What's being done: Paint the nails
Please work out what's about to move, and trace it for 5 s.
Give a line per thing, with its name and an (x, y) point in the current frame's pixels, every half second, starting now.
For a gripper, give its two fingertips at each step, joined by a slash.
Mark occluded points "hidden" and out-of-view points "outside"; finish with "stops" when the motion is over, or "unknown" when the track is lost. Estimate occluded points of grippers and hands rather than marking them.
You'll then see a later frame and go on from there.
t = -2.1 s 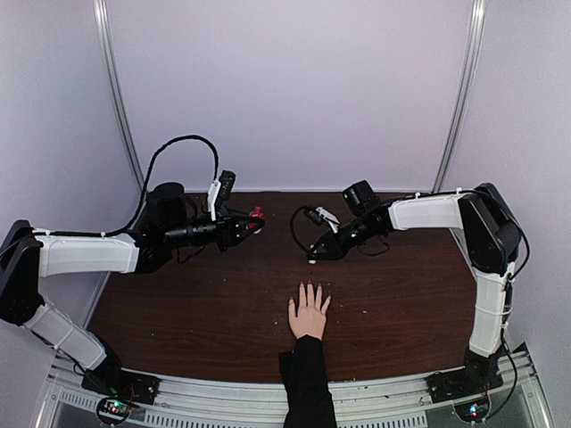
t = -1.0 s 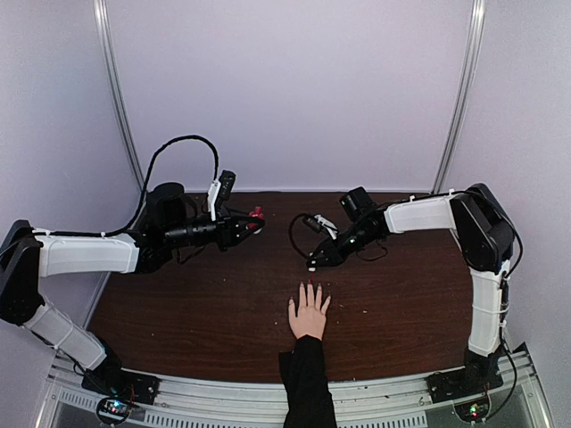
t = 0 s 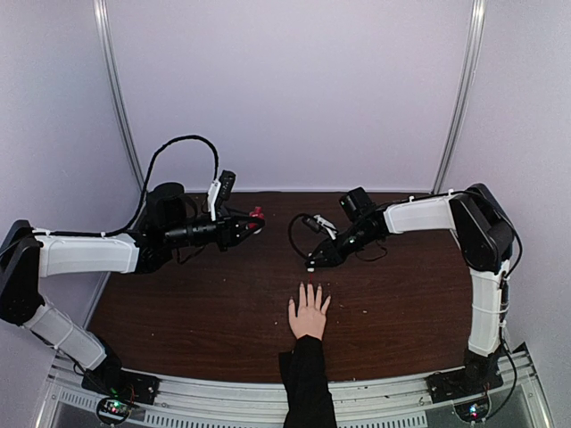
white brush cap: (310, 265) (310, 266) (310, 267) (310, 267) (310, 266) (310, 265) (310, 264) (311, 264) (311, 263) (312, 255) (319, 226)
robot's right gripper: (308, 265)/(309, 263) (308, 266)/(310, 265) (308, 267)/(310, 266) (308, 267)/(310, 265) (308, 266)/(310, 264) (308, 265)/(310, 263) (308, 264)/(310, 263) (308, 264)/(310, 263) (308, 263)/(310, 262) (309, 257)/(310, 256) (314, 226)/(316, 225)

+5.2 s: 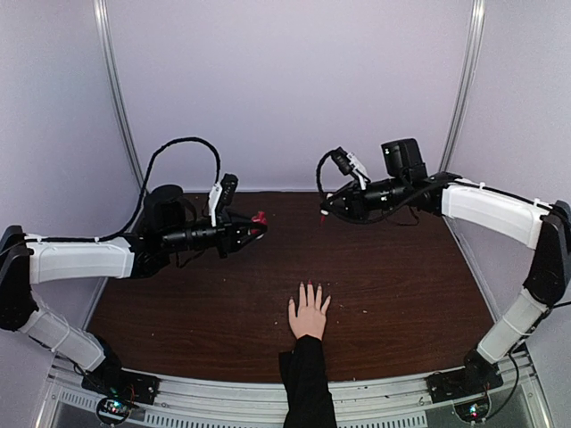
red nail polish bottle: (258, 225) (270, 237) (277, 243) (275, 237) (272, 233) (270, 233) (271, 236) (271, 240) (271, 244) stops
white brush cap: (326, 207) (321, 184) (305, 186) (300, 190) (295, 193) (291, 195) (294, 196) (297, 197) (295, 199) (290, 207) (288, 212)
robot's left gripper: (263, 224)/(266, 228) (278, 240)/(280, 247) (285, 240)/(286, 248) (281, 228)/(282, 237) (280, 229)/(281, 238) (279, 229)/(280, 237) (278, 229)/(279, 237) (278, 233)/(279, 242) (278, 242)/(279, 250) stops
robot's right gripper: (323, 206)/(325, 204) (324, 173)/(325, 170) (298, 189)/(297, 185) (290, 199)/(289, 195) (289, 193)/(289, 188) (284, 198)/(284, 193) (287, 198)/(287, 193) (290, 198)/(289, 193) (290, 197)/(290, 192) (282, 217)/(282, 212) (282, 216)/(282, 211)

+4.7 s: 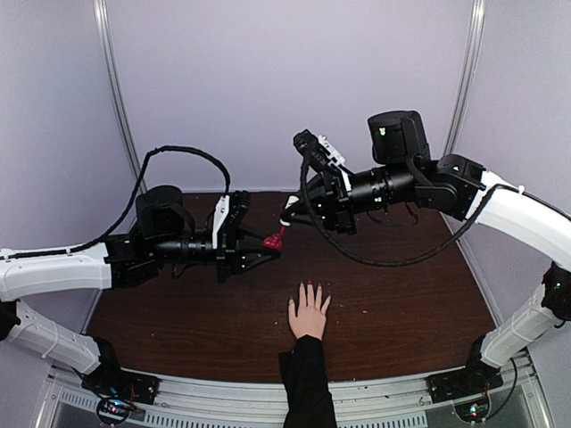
white brush cap: (288, 212) (288, 211) (288, 210) (288, 210) (288, 210) (288, 210) (285, 214) (284, 215) (282, 219) (277, 223) (274, 214)
robot's left gripper: (278, 244)/(279, 253) (279, 246)/(281, 255) (281, 247)/(282, 256) (281, 246)/(282, 255) (281, 245)/(282, 254) (281, 244)/(282, 253) (281, 243)/(282, 251) (281, 243)/(282, 252) (279, 239)/(280, 248) (278, 238)/(280, 247) (276, 231)/(278, 239)
robot's right gripper: (282, 216)/(282, 211) (282, 216)/(282, 210) (281, 215)/(282, 209) (281, 215)/(282, 209) (282, 214)/(282, 209) (281, 215)/(282, 209) (278, 219)/(278, 214) (277, 220)/(277, 215) (276, 223)/(276, 217) (271, 228)/(272, 223) (267, 221)/(268, 216)

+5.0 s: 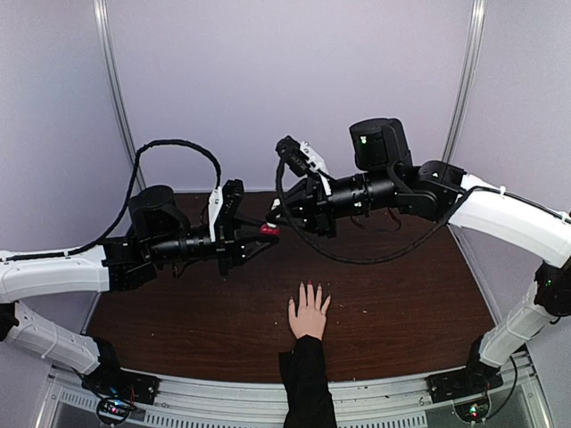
red nail polish bottle: (269, 235) (265, 226) (266, 225) (269, 230) (278, 238) (285, 246) (285, 245) (276, 223) (269, 211) (270, 212) (281, 225)
white brush cap: (274, 213) (271, 204) (272, 203) (275, 208) (285, 213) (292, 222) (292, 222) (282, 199) (272, 189) (275, 189) (286, 200)
robot's left gripper: (276, 229)/(278, 238) (265, 219)/(270, 225) (270, 215)/(275, 222) (276, 226)/(278, 234) (289, 233)/(287, 242) (295, 244)/(292, 252) (295, 240)/(293, 248) (282, 215)/(284, 221) (269, 205)/(275, 210) (274, 208)/(278, 214) (290, 221)/(289, 229)
robot's right gripper: (267, 219)/(268, 214) (259, 207)/(263, 204) (257, 213)/(268, 203) (280, 216)/(286, 192) (295, 220)/(289, 199) (289, 223)/(284, 211) (286, 217)/(284, 212) (272, 193)/(273, 189) (265, 184)/(268, 182) (280, 190)/(292, 177) (293, 205)/(288, 188)

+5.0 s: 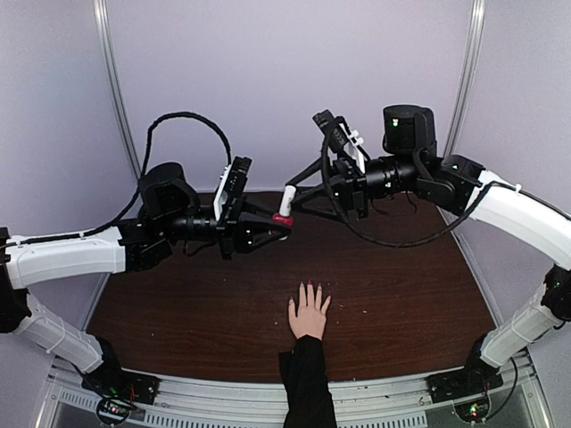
red nail polish bottle: (282, 226) (286, 232) (286, 228) (279, 210) (271, 198) (269, 199) (274, 202) (283, 206) (288, 211) (292, 217) (296, 223)
white brush cap: (287, 201) (293, 207) (292, 201) (284, 184) (275, 176) (273, 179) (280, 181) (289, 184) (295, 188) (299, 192) (303, 197)
robot's left gripper: (290, 221)/(289, 229) (296, 228)/(294, 236) (297, 223)/(294, 231) (288, 203)/(289, 210) (274, 191)/(280, 197) (269, 194)/(276, 199) (269, 189)/(276, 194) (285, 199)/(289, 206) (305, 225)/(304, 233) (309, 229)/(306, 236) (309, 223)/(306, 230)
robot's right gripper: (293, 205)/(288, 188) (291, 206)/(287, 196) (288, 206)/(286, 201) (281, 188)/(280, 184) (270, 178)/(273, 176) (268, 181)/(272, 180) (270, 188)/(289, 179) (300, 184)/(307, 166) (307, 199)/(300, 181) (301, 205)/(294, 194) (298, 200)/(294, 195)

